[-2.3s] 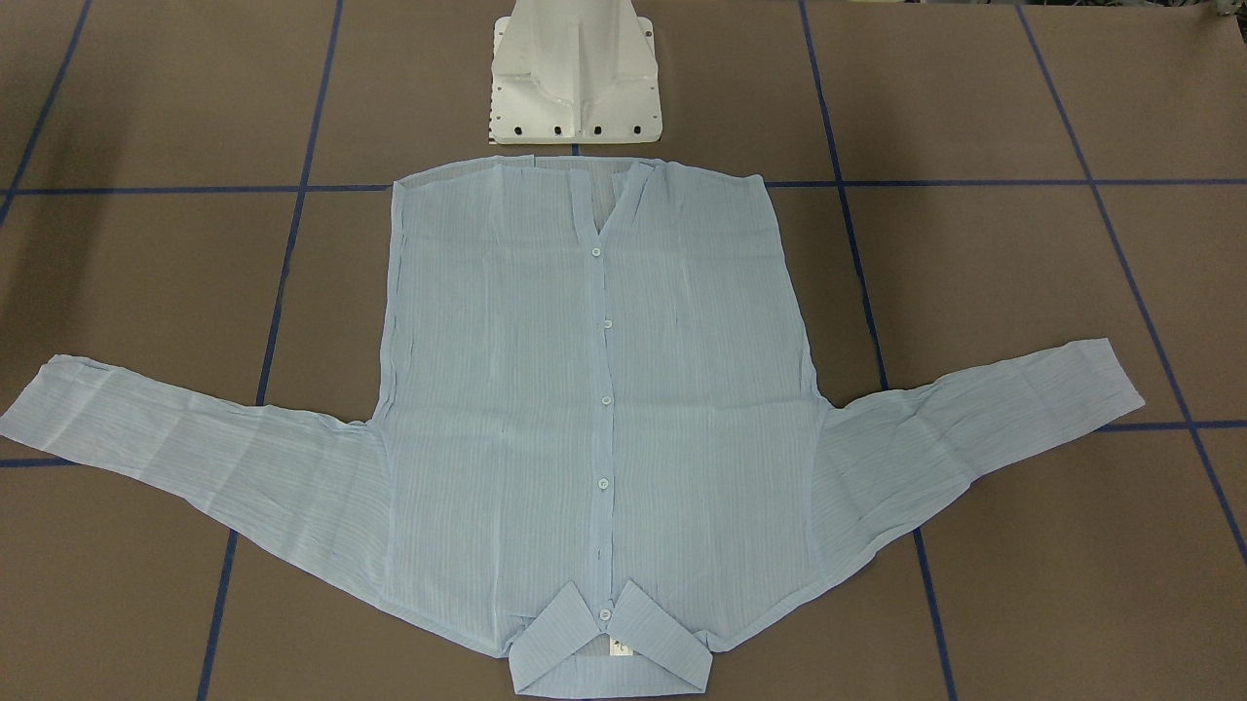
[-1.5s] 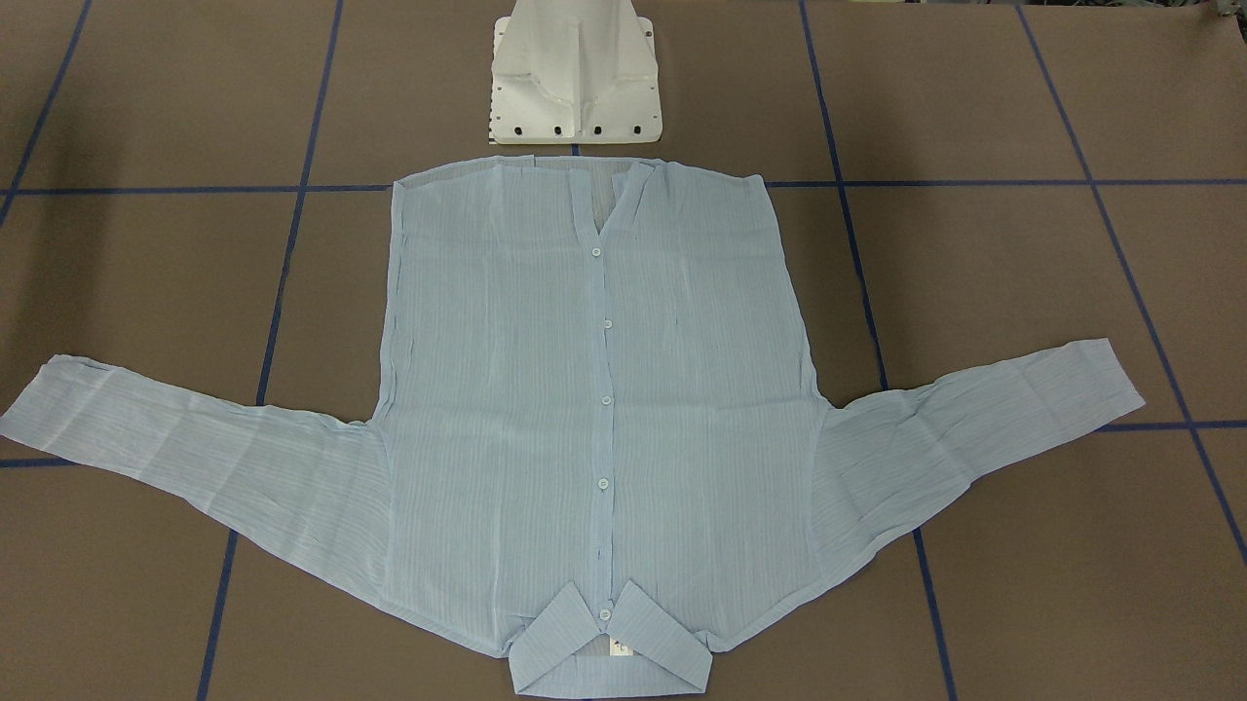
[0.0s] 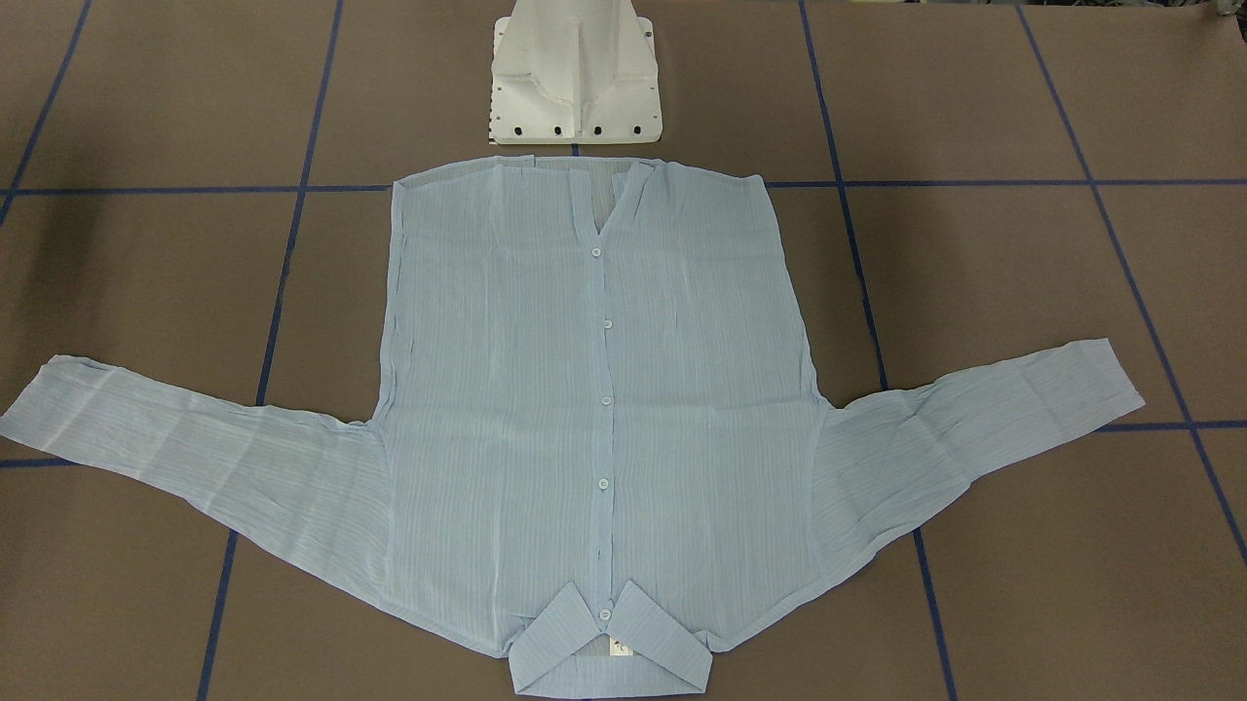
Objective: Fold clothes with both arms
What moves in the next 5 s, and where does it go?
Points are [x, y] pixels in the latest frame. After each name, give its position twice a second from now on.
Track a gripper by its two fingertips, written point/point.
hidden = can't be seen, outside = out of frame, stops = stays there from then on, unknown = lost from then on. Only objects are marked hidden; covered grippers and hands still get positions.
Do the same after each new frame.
light blue button-up shirt: [590, 423] [590, 423] [590, 423] [590, 423] [591, 423] [593, 423] [598, 423] [613, 423] [628, 423] [637, 423] [641, 422]
robot's right gripper: outside outside [14, 412]/outside [21, 418]/outside [11, 423]/outside [5, 426]/[5, 426] [26, 427]/[26, 427] [165, 440]/[165, 440] [389, 444]/[389, 444] [543, 453]/[543, 453] [660, 416]/[660, 416]

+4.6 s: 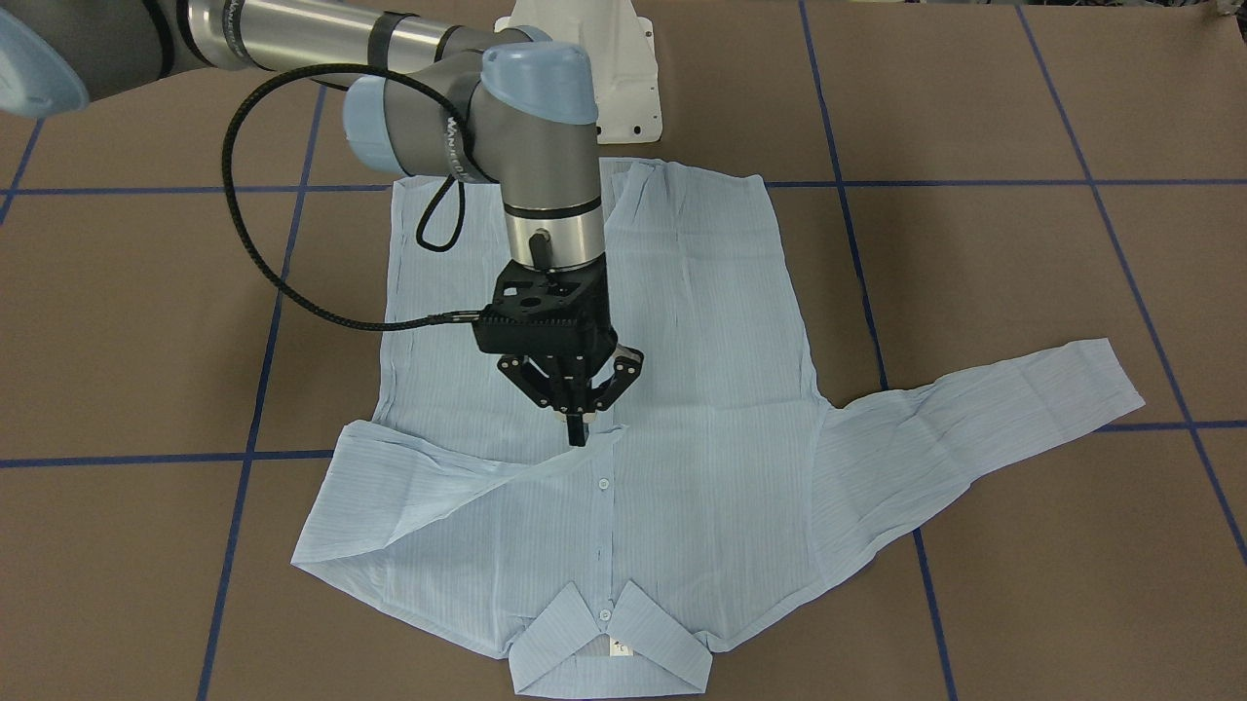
robot's left gripper: outside outside outside outside outside outside outside/[1216, 338] [1187, 370]/[1127, 353] [1126, 358]/[1084, 346] [1118, 346]/[1077, 335] [1115, 346]/[1078, 337]
robot's right gripper: [580, 442]/[580, 442] [681, 406]/[681, 406] [707, 388]/[706, 388] [759, 391]/[707, 391] [742, 419]/[655, 416] [600, 493]/[506, 487] [343, 482]/[235, 496] [106, 404]/outside [65, 378]/outside stops

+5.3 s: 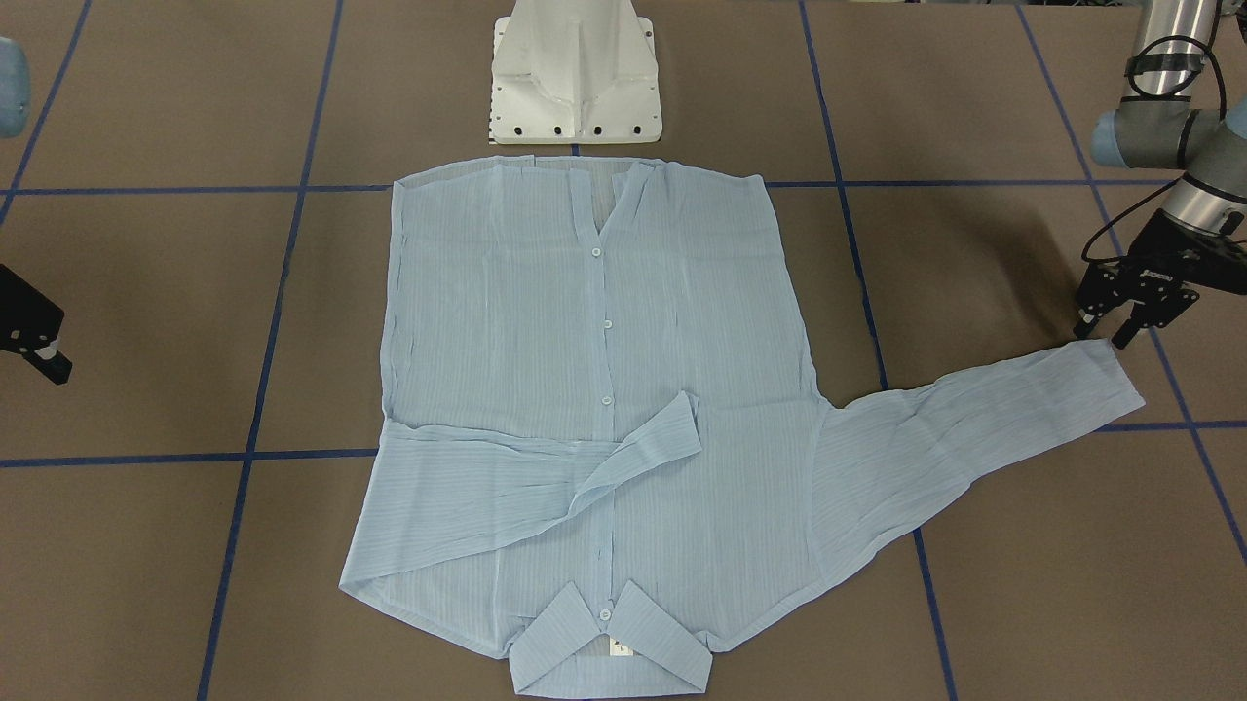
light blue button-up shirt: [645, 421] [645, 421] [645, 421] [645, 421] [641, 421] [632, 422] [622, 423] [610, 421] [601, 419] stops
robot's left gripper: [1114, 347]/[1077, 338] [1110, 347]/[1074, 339] [1106, 348]/[1078, 341] [1090, 345]/[1090, 345] [1072, 345]/[1072, 344] [1005, 371]/[1005, 371] [877, 417]/[876, 417] [663, 396]/[662, 395] [568, 354]/[568, 353] [526, 337]/[525, 337] [526, 357]/[484, 326]

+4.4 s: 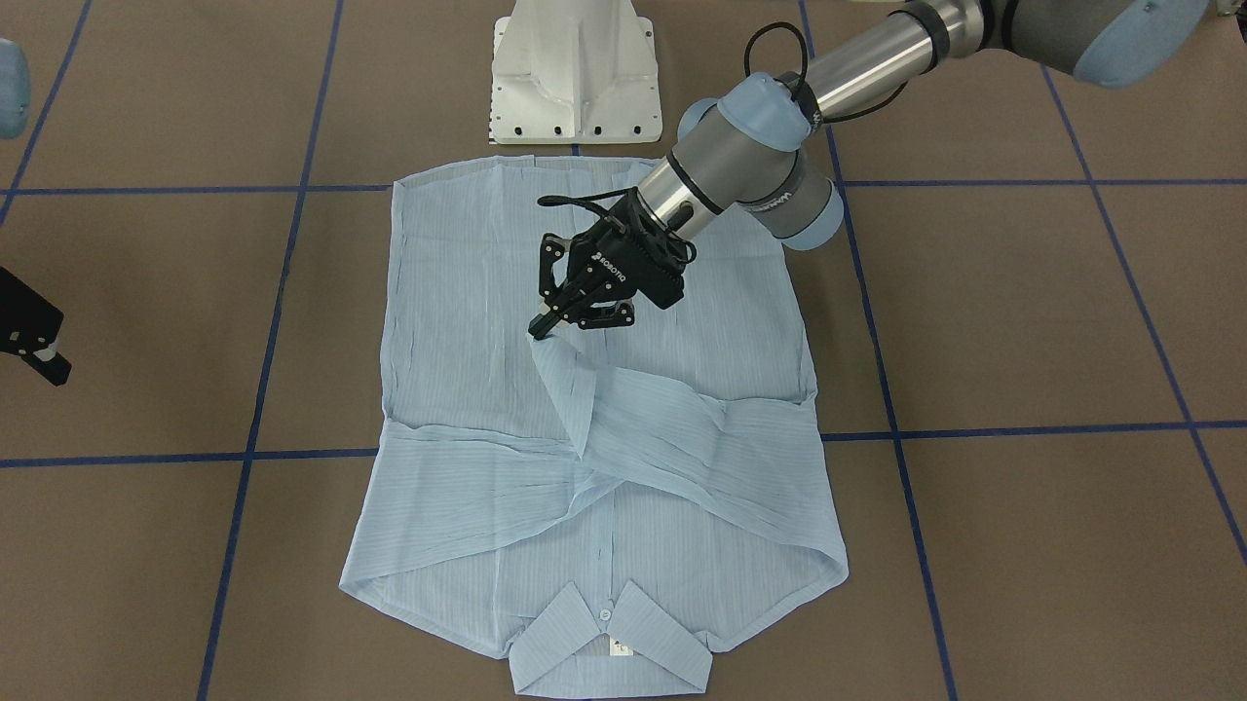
robot's left gripper: [534, 334]/[533, 334] [520, 354]/[491, 333] [559, 365]/[498, 325] [648, 323]/[583, 287] [774, 261]/[709, 229] [824, 218]/[764, 202] [792, 192]/[744, 187] [764, 193]/[740, 191] [757, 196]/[742, 195] [751, 195]/[751, 195] [741, 189]/[741, 189]
robot's right gripper: [62, 378]/outside [62, 377]/outside [105, 373]/outside [296, 317]/[208, 322] [397, 222]/[325, 223] [426, 190]/[359, 189] [427, 188]/[361, 188] [428, 189]/[361, 188] [428, 189]/[361, 188] [426, 189]/[360, 188] [402, 186]/[338, 189]

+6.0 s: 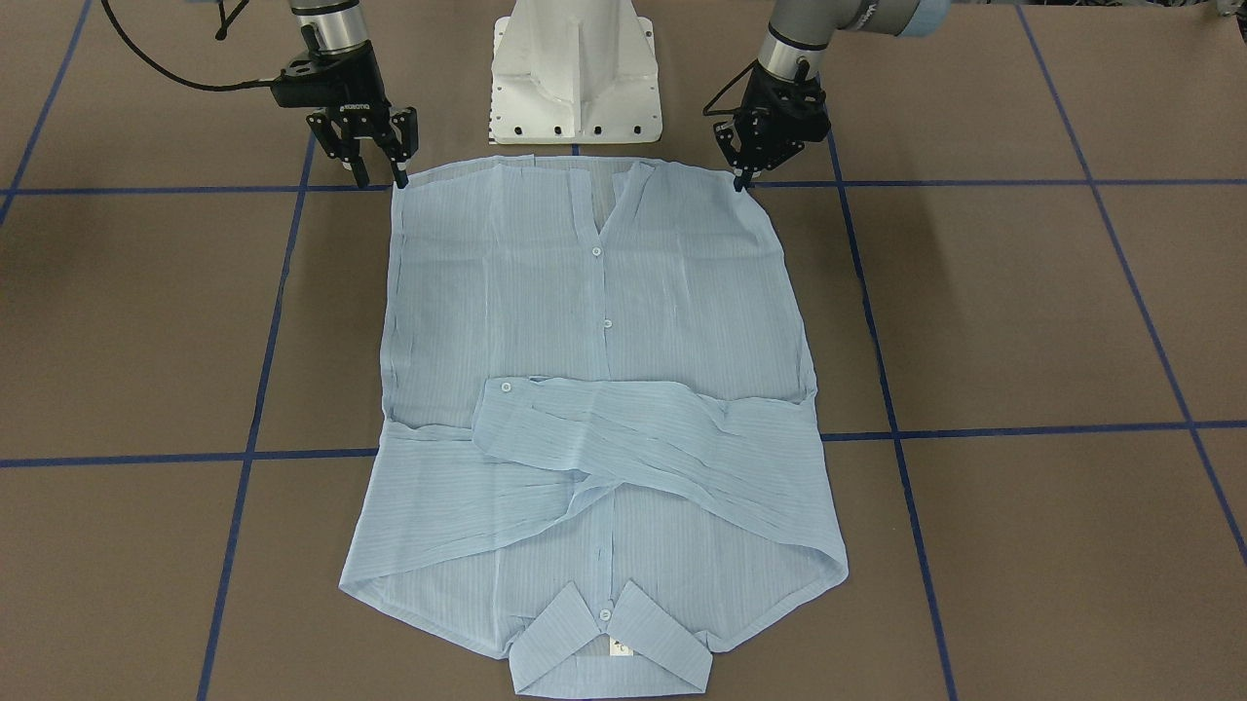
light blue button-up shirt: [600, 419] [600, 419] [600, 419] [600, 419] [600, 419] [599, 418] [597, 398] [592, 338] [592, 336] [593, 343] [593, 376]
robot's left gripper: [739, 192]/[738, 192] [737, 193]/[737, 193] [736, 191]/[736, 191] [736, 191]/[735, 191] [736, 192]/[736, 192] [734, 188]/[734, 188] [731, 161]/[731, 161] [749, 47]/[749, 47] [757, 68]/[757, 68] [781, 189]/[780, 189] [786, 302]/[785, 302]
robot's right gripper: [402, 193]/[367, 192] [406, 197]/[375, 196] [409, 195]/[385, 194] [406, 194]/[390, 194] [407, 192]/[392, 192] [400, 191]/[399, 191] [405, 152]/[404, 152] [384, 51]/[383, 51] [388, 51]/[387, 51] [382, 133]/[381, 133] [408, 293]/[407, 293]

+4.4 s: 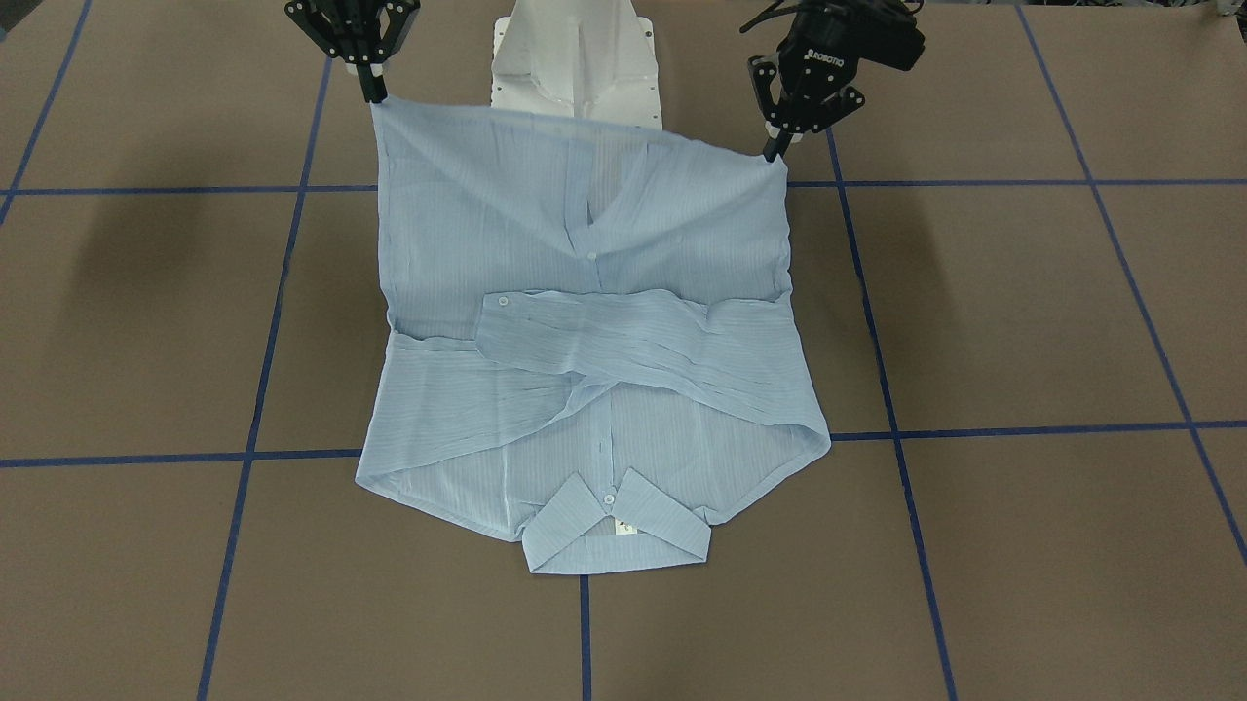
light blue button-up shirt: [592, 335] [593, 368] [594, 401] [594, 409] stops
robot's left gripper: [771, 163]/[770, 163] [788, 273]/[788, 273] [798, 363]/[798, 363] [821, 423]/[821, 423] [810, 442]/[809, 442] [809, 464]/[808, 464] [811, 467]/[808, 466] [852, 416]/[800, 399] [873, 345]/[809, 324] [820, 316]/[768, 301] [792, 300]/[749, 287]
robot's right gripper: [379, 107]/[379, 107] [410, 253]/[409, 253] [374, 362]/[373, 362] [350, 419]/[349, 419] [362, 447]/[362, 447] [365, 463]/[364, 463] [360, 467]/[354, 466] [372, 459]/[310, 453] [378, 453]/[297, 445] stops

